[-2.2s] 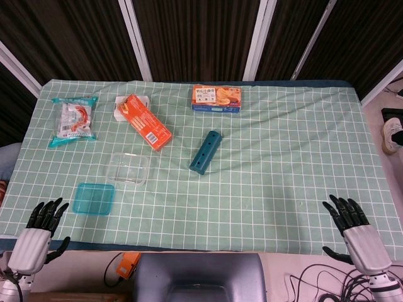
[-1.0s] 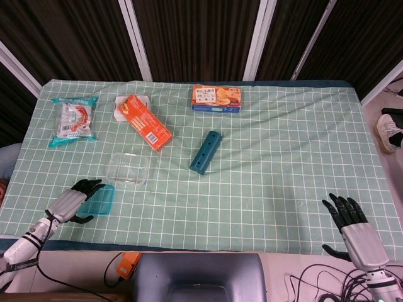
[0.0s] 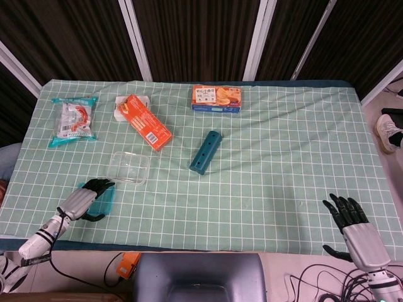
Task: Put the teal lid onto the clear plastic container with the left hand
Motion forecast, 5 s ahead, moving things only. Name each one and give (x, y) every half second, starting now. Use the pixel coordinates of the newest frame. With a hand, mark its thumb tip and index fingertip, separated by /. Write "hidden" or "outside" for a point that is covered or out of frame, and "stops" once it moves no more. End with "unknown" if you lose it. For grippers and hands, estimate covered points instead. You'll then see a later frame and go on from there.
teal lid: (94, 199) (92, 198) (91, 199) (89, 199) (85, 195) (92, 182) (118, 170) (130, 166) stops
left hand: (104, 215)/(115, 183) (104, 214)/(113, 183) (103, 214)/(111, 182) (102, 215)/(110, 182) (97, 211)/(107, 177) (102, 201)/(117, 168) (127, 190)/(145, 158) (139, 184)/(155, 152) (141, 184)/(156, 152) (140, 184)/(154, 152) (138, 185)/(153, 153)

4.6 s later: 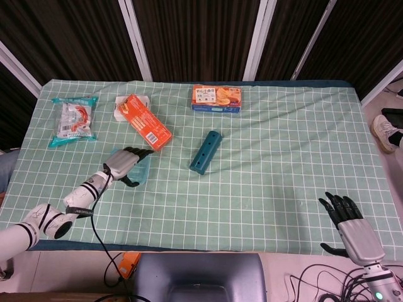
left hand: (139, 184)/(154, 152) (137, 185)/(152, 154) (137, 185)/(154, 155) (137, 185)/(152, 154) (135, 185)/(150, 154) (134, 183)/(148, 152) (130, 182)/(144, 150) (120, 185)/(132, 154) (118, 183)/(129, 152) stops

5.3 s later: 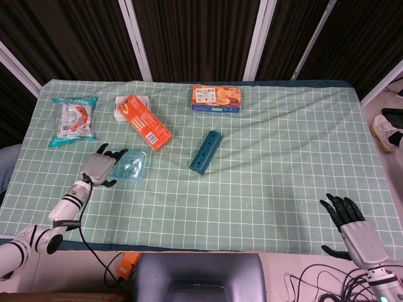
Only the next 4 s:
left hand: (116, 181)/(128, 150) (116, 181)/(128, 150) (115, 183)/(127, 151) (110, 192)/(122, 160) stops

